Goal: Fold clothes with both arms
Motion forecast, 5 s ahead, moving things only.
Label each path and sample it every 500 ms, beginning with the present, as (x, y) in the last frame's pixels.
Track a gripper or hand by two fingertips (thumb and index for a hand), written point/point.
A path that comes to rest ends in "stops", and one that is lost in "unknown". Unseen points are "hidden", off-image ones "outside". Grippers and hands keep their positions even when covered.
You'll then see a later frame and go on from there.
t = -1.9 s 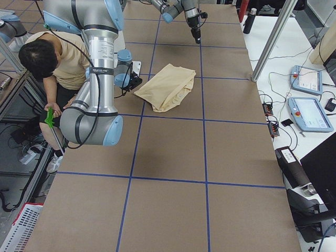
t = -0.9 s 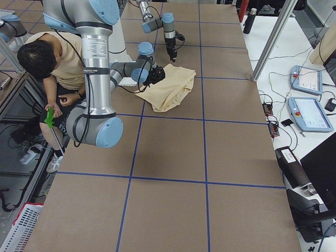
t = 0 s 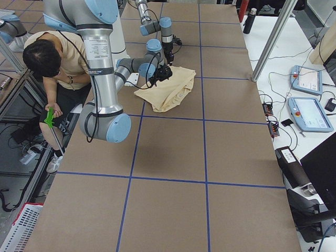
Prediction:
pale yellow shirt: (166, 87) (166, 87) (173, 84) (182, 80) (184, 79) stops
hand on the right: (55, 73)/(52, 76) (55, 67)/(52, 70) (55, 64)/(52, 68) (55, 63)/(52, 66) (53, 63)/(50, 66) (53, 63)/(49, 66) (53, 64)/(50, 67) stops
robot's left gripper: (169, 64)/(171, 66) (170, 65)/(170, 66) (182, 61)/(182, 61) (205, 64)/(205, 64) (211, 62)/(212, 62) (207, 56)/(209, 57) stops
robot's right gripper: (167, 80)/(156, 86) (167, 80)/(156, 86) (167, 79)/(156, 85) (168, 78)/(158, 84) (169, 74)/(159, 80) (159, 77)/(149, 83) (160, 80)/(151, 87) (161, 83)/(152, 89) (161, 83)/(153, 89) (158, 86)/(156, 87) (158, 85)/(157, 85)

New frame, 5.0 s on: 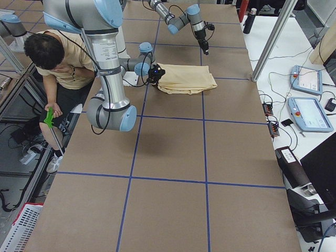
pale yellow shirt: (185, 79) (184, 79) (182, 80) (182, 80) (182, 80) (182, 80) (182, 80) (182, 80) (181, 80) (177, 79) (173, 78)
hand on the right: (55, 66)/(51, 69) (54, 66)/(51, 69) (54, 66)/(51, 69) (54, 66)/(51, 69) (54, 67)/(51, 70) (53, 69)/(50, 72) (51, 71)/(49, 74) (50, 75)/(48, 78) (52, 80)/(51, 83) (54, 72)/(52, 76) (57, 65)/(53, 68)
robot's left gripper: (206, 54)/(208, 55) (199, 51)/(201, 52) (173, 57)/(175, 58) (161, 62)/(163, 63) (155, 65)/(157, 66) (153, 66)/(155, 67) (151, 66)/(153, 67) (151, 67)/(152, 68) (152, 67)/(152, 67) (150, 63)/(150, 63) (143, 57)/(143, 57)
robot's right gripper: (158, 85)/(157, 85) (157, 85)/(157, 85) (154, 86)/(153, 86) (153, 86)/(153, 86) (153, 86)/(153, 86) (153, 86)/(152, 86) (153, 86)/(153, 86) (153, 86)/(153, 86) (153, 86)/(153, 86) (152, 86)/(152, 86) (147, 83)/(146, 83)

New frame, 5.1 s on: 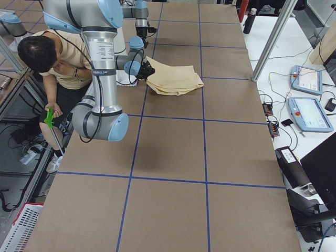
pale yellow shirt: (172, 78) (177, 79) (182, 80) (187, 81) (191, 81) stops
hand on the right: (57, 62)/(54, 66) (57, 63)/(53, 67) (57, 64)/(53, 68) (57, 65)/(53, 68) (58, 65)/(53, 68) (59, 64)/(55, 67) (61, 63)/(57, 67) (61, 62)/(58, 66) outside outside (62, 66)/(59, 70)
robot's left gripper: (143, 56)/(144, 56) (161, 51)/(161, 51) (179, 55)/(179, 55) (188, 59)/(188, 59) (195, 60)/(195, 60) (200, 59)/(201, 59) (203, 54)/(205, 55) (206, 41)/(206, 42) (206, 20)/(206, 21) (204, 3)/(203, 5) outside
robot's right gripper: (147, 81)/(146, 81) (164, 78)/(163, 78) (181, 82)/(181, 82) (194, 85)/(193, 85) (204, 86)/(203, 86) (221, 82)/(215, 87) (232, 88)/(222, 96) (234, 107)/(225, 117) (228, 134)/(222, 149) (211, 163)/(211, 182) (206, 171)/(206, 190)

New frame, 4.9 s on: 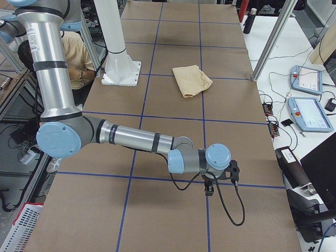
robot's left gripper: outside/(201, 0) outside outside outside outside outside outside outside stops
robot's right gripper: (206, 171)/(207, 190) (203, 170)/(203, 189) (203, 156)/(202, 174) (200, 147)/(198, 165) (197, 145)/(196, 162) (197, 144)/(198, 161) (196, 143)/(197, 160) (190, 147)/(191, 163) (191, 148)/(193, 164) (190, 148)/(191, 165) (188, 147)/(189, 163)

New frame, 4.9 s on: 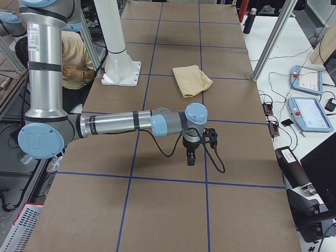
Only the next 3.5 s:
hand on the right: (61, 66)/(58, 71) (61, 77)/(59, 83) (61, 87)/(60, 95) (61, 96)/(62, 104) (63, 102)/(64, 107) (65, 104)/(65, 109) stops

